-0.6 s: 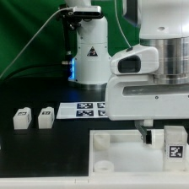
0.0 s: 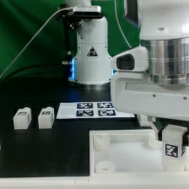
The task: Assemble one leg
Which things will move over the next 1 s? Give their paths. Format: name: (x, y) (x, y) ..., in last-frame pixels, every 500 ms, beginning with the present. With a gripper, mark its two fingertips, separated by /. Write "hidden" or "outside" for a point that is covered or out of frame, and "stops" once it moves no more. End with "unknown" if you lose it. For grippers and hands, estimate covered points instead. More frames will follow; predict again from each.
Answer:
gripper: (167, 140)/(185, 144) (177, 140)/(184, 148) (179, 140)/(179, 148)

